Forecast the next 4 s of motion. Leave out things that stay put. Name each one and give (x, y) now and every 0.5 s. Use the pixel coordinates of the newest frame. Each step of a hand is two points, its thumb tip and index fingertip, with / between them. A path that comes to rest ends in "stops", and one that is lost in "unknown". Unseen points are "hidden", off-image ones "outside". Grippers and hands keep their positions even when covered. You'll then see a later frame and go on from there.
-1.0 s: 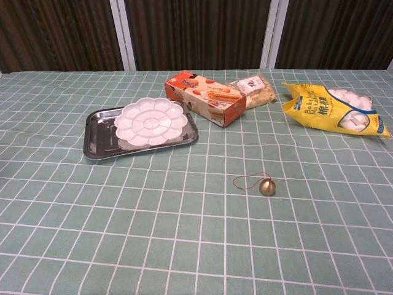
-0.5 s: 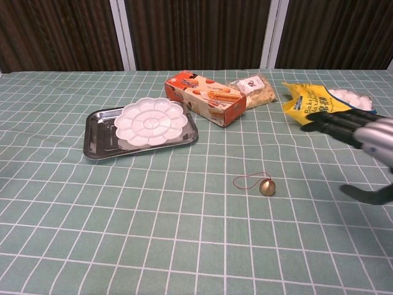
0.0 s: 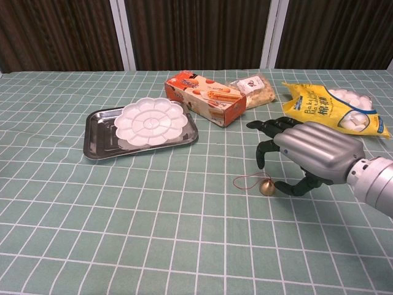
small brass bell with red cord: (267, 187) (267, 187) (267, 188) (263, 183) (264, 169) (274, 156) (273, 163) (264, 186) (262, 191)
robot hand: (275, 184)/(261, 167) (272, 182)/(268, 175) (269, 182)/(267, 179) (265, 177)/(263, 173) (265, 162)/(263, 158) (278, 149)/(275, 145) (276, 156)/(274, 152) (265, 180)/(263, 176) (273, 182)/(253, 143)

